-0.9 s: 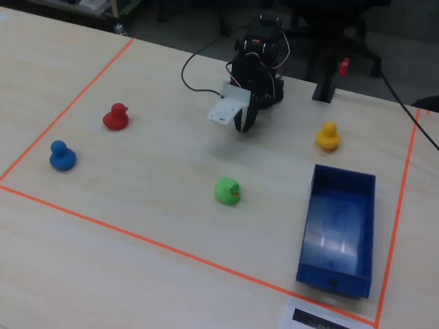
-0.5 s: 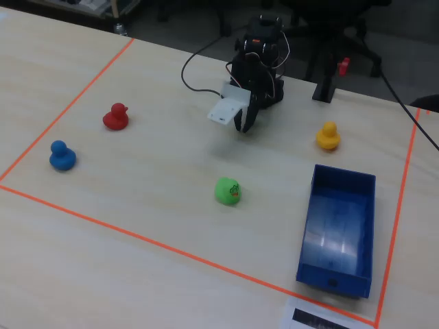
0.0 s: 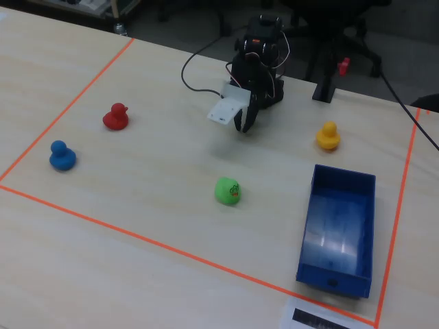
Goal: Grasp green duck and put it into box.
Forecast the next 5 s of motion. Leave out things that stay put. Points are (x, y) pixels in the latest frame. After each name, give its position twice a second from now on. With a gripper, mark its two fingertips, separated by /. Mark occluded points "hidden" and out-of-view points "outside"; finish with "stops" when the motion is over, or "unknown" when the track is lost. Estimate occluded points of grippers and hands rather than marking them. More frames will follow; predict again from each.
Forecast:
green duck: (228, 191) (228, 191) (228, 191) (228, 191) (228, 191) (228, 191) (228, 191) (228, 191) (228, 191) (229, 189) (260, 163)
gripper: (241, 132)/(242, 132) (241, 132)/(242, 132) (241, 132)/(241, 132) (239, 124)/(256, 129) (218, 160)/(243, 168) (219, 175)/(243, 184) (227, 181)/(251, 191) (226, 184)/(250, 193) (222, 186)/(246, 196) (228, 190)/(232, 191) (246, 159)/(250, 160)

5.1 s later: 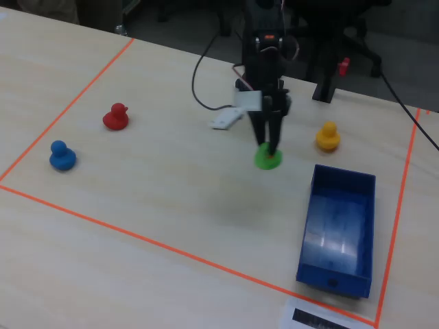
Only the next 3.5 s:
green duck: (268, 157) (319, 172) (338, 195) (345, 204) (348, 210) stops
gripper: (267, 155)/(271, 156) (319, 172)/(324, 172) (348, 195)/(354, 196) (334, 204)/(358, 206) (251, 135)/(251, 135) (237, 143)/(237, 143) (243, 134)/(243, 134) (242, 132)/(243, 133)

